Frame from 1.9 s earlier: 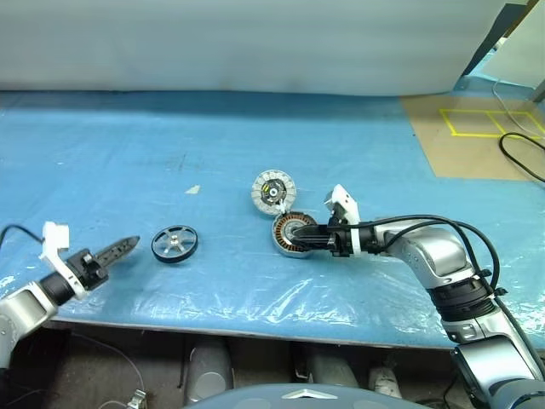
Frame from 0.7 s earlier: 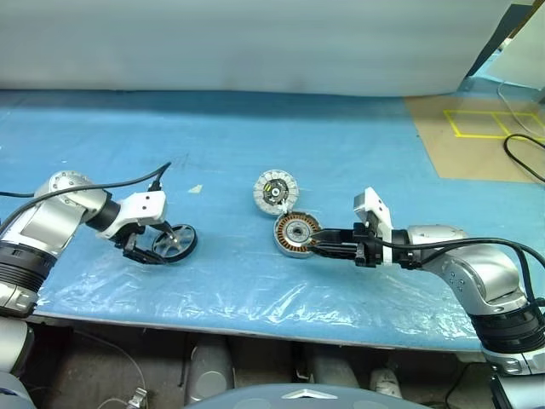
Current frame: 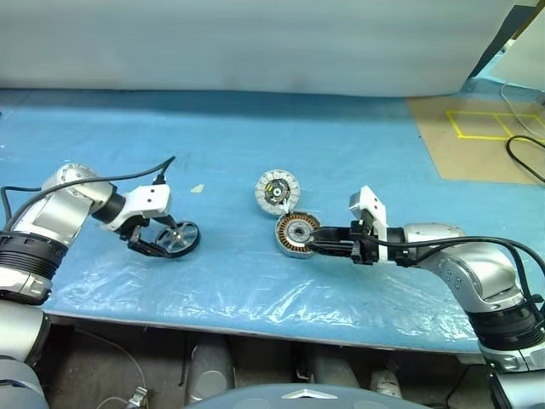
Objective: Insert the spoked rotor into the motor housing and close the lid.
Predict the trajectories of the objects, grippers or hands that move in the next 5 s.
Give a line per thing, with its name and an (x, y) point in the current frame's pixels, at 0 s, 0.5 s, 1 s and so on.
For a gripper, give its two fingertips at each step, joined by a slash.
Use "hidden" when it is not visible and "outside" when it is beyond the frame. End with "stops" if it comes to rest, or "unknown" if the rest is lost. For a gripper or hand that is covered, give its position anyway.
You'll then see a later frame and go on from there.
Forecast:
spoked rotor: (178, 239) (177, 239) (177, 240) (175, 242) (175, 242) (186, 242) (217, 227) (256, 222) (285, 224) (297, 224) (299, 225)
left gripper: (178, 228)/(169, 255) (180, 225)/(173, 252) (181, 226)/(175, 254) (179, 227)/(174, 255) (179, 228)/(176, 251) (188, 228)/(186, 249) (214, 213)/(217, 236) (252, 207)/(257, 231) (281, 210)/(284, 231) (293, 211)/(297, 231) (295, 211)/(299, 232)
right gripper: (309, 233)/(307, 245) (305, 237)/(300, 248) (303, 237)/(298, 249) (303, 237)/(298, 249) (303, 236)/(298, 248) (305, 234)/(301, 246) (312, 224)/(308, 235) (333, 238)/(327, 247) (349, 263)/(342, 273) (355, 259)/(348, 268) (358, 250)/(351, 259)

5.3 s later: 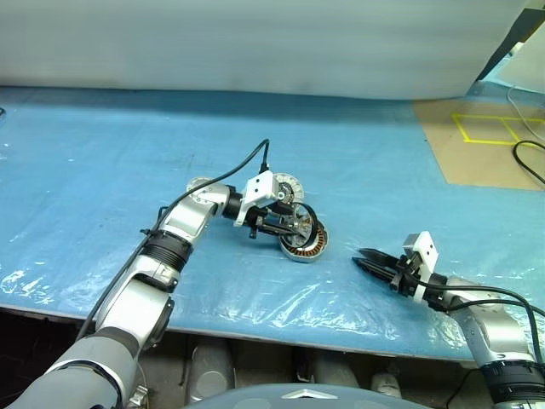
round lid with circuit board: (281, 195) (277, 196) (274, 197) (274, 197) (272, 197) (270, 196) (267, 198) (260, 195) (266, 195) stops
motor housing with copper coils: (304, 239) (302, 238) (301, 238) (301, 237) (300, 237) (301, 235) (300, 235) (293, 232) (298, 233) (297, 231) (295, 229)
left gripper: (294, 211)/(298, 233) (293, 215)/(298, 236) (292, 217)/(296, 238) (290, 215)/(294, 235) (288, 219)/(290, 240) (294, 219)/(286, 244) (291, 187)/(294, 214) (265, 216)/(272, 245) (258, 221)/(266, 246) (255, 219)/(265, 245) (253, 217)/(263, 243)
right gripper: (359, 250)/(352, 258) (358, 250)/(351, 258) (357, 249)/(351, 258) (357, 248)/(350, 256) (355, 246)/(348, 255) (354, 246)/(347, 255) (353, 245)/(347, 254) (325, 176)/(321, 193) (309, 187)/(312, 208) (302, 192)/(310, 218) (295, 197)/(307, 228)

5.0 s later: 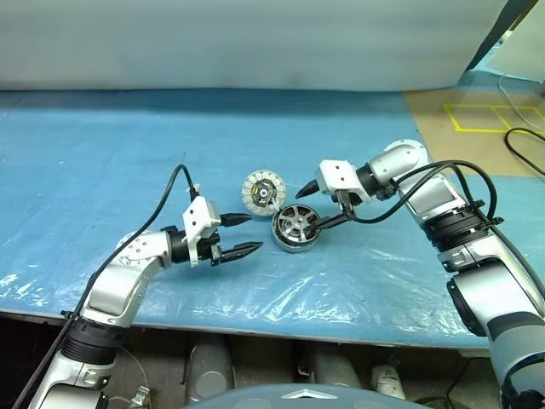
left gripper: (253, 217)/(263, 243) (255, 220)/(265, 245) (258, 221)/(267, 247) (258, 220)/(268, 246) (259, 218)/(268, 245) (260, 218)/(270, 245) (262, 218)/(271, 245) stops
right gripper: (295, 197)/(307, 228) (297, 204)/(311, 234) (301, 215)/(306, 224) (296, 220)/(298, 224) (290, 224)/(292, 229) (292, 217)/(299, 225) (296, 215)/(309, 228) (299, 213)/(312, 230) (297, 215)/(307, 230) stops

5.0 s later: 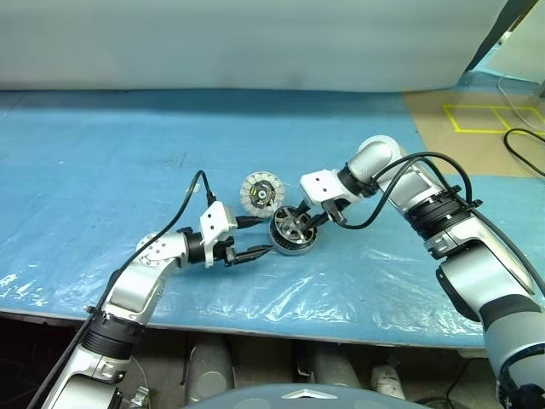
right gripper: (294, 216)/(303, 229) (298, 216)/(307, 228) (291, 208)/(302, 225) (284, 199)/(295, 221) (290, 202)/(305, 227) (289, 215)/(301, 235) (288, 228)/(298, 244) (284, 233)/(292, 246) (279, 223)/(287, 236) (280, 211)/(289, 229) (285, 212)/(297, 237)

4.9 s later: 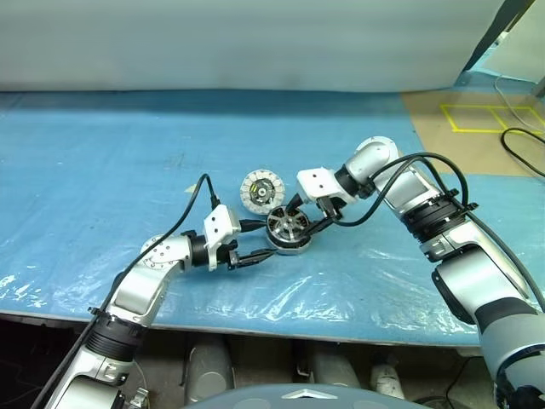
spoked rotor: (288, 226) (288, 226) (289, 227) (289, 226) (291, 227) (296, 226) (306, 219) (325, 215) (333, 220) (341, 226) (346, 228)
left gripper: (269, 223)/(278, 250) (269, 223)/(278, 249) (270, 223)/(278, 249) (270, 222)/(278, 248) (269, 221)/(278, 247) (267, 220)/(275, 246) (258, 219)/(267, 244) (250, 216)/(261, 241) stops
right gripper: (284, 211)/(297, 238) (287, 213)/(298, 235) (289, 214)/(299, 233) (292, 214)/(300, 231) (292, 215)/(301, 231) (297, 214)/(306, 229) (308, 207)/(317, 221) (328, 203)/(337, 217) (325, 196)/(338, 219) (322, 190)/(338, 221) (281, 215)/(283, 221)

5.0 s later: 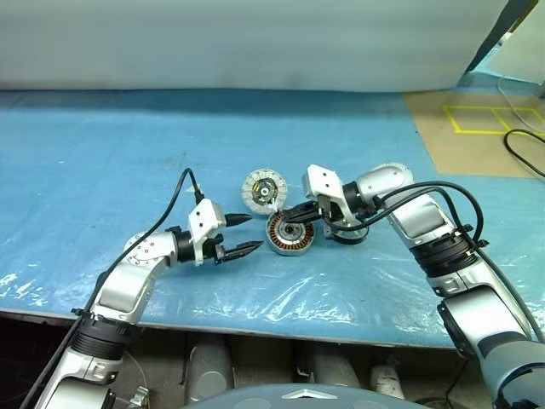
left gripper: (253, 217)/(263, 242) (254, 217)/(265, 243) (256, 217)/(266, 242) (258, 218)/(268, 244) (259, 218)/(268, 245) (259, 218)/(268, 245) (259, 218)/(268, 245) (261, 218)/(270, 245) (263, 220)/(272, 246) (262, 223)/(273, 248) (262, 224)/(272, 251)
right gripper: (281, 215)/(283, 221) (285, 223)/(286, 228) (280, 222)/(281, 228) (275, 217)/(276, 224) (286, 228)/(287, 233) (289, 211)/(290, 216) (297, 217)/(298, 221) (314, 199)/(317, 209) (332, 195)/(340, 214) (334, 198)/(343, 219) (332, 197)/(343, 224)

